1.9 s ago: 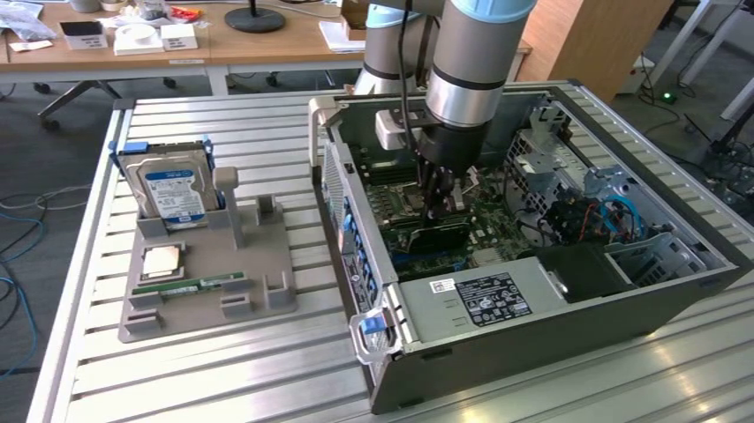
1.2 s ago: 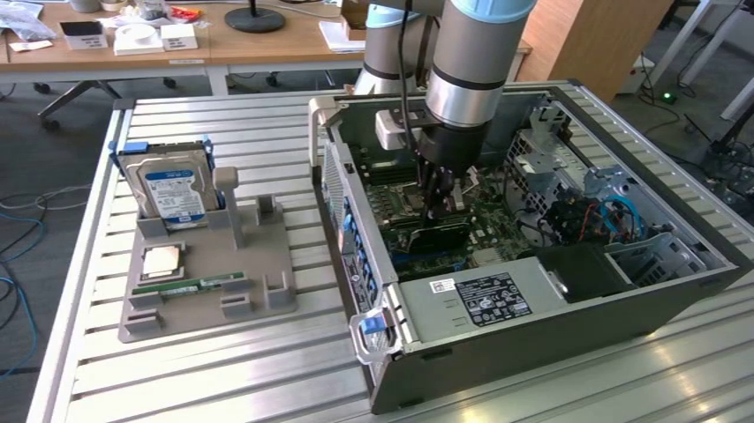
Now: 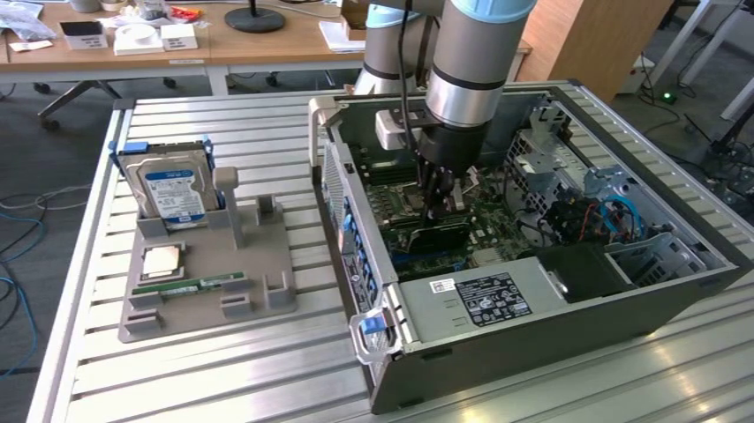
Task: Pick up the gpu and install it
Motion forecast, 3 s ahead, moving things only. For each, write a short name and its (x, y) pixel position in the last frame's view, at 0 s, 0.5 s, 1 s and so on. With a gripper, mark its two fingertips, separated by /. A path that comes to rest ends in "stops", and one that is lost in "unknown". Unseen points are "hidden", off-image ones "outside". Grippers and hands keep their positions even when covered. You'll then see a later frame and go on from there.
gripper: (428, 223)/(428, 223) (429, 219)/(429, 220) (431, 213)/(431, 214) (433, 206)/(433, 206) (436, 197)/(436, 197) (438, 189)/(438, 189) (439, 185)/(439, 185)

